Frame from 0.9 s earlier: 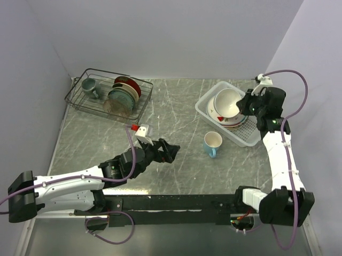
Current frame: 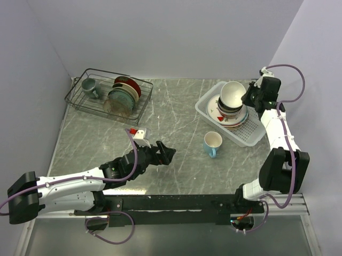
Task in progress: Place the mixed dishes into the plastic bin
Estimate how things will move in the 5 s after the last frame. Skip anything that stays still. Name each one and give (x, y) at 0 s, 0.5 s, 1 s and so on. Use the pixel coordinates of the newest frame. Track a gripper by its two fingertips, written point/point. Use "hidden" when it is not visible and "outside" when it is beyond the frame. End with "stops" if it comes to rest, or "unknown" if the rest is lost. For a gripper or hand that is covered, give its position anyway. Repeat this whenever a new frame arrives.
light blue mug: (213, 143) (213, 143) (213, 143) (213, 143) (213, 143) (213, 143) (213, 143) (213, 143) (219, 141) (237, 134) (255, 126)
robot's left gripper: (159, 148)/(175, 149) (159, 148)/(174, 149) (161, 150)/(176, 152) (165, 153)/(180, 155) (165, 155)/(181, 157) (165, 156)/(181, 157) (164, 157)/(179, 158) (162, 158)/(177, 159) (158, 157)/(173, 157) (152, 153)/(167, 154) (148, 154)/(164, 154)
robot's right gripper: (243, 98)/(243, 98) (241, 97)/(245, 99) (237, 91)/(255, 91) (222, 117)/(238, 108) (216, 133)/(228, 123) (211, 141)/(221, 129) (204, 144)/(214, 131) (202, 149)/(209, 140) (208, 149)/(208, 149) (245, 123)/(246, 122) (251, 127)/(252, 126)

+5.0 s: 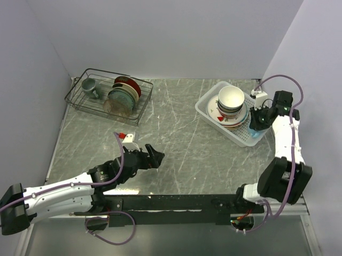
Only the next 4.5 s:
light blue mug: (257, 126) (253, 126) (250, 129) stops
robot's left gripper: (148, 154)/(163, 154) (147, 154)/(163, 154) (146, 153)/(162, 154) (138, 139)/(155, 141) (109, 121)/(130, 121) (108, 109)/(131, 109) (112, 109)/(133, 110) (111, 113)/(131, 113) (111, 116)/(131, 117) (111, 117)/(131, 117)
robot's right gripper: (251, 127)/(252, 126) (248, 126)/(249, 126) (243, 130)/(247, 129) (252, 118)/(267, 113) (251, 114)/(274, 110) (259, 111)/(283, 113) (262, 112)/(287, 116) (264, 113)/(289, 118) stops

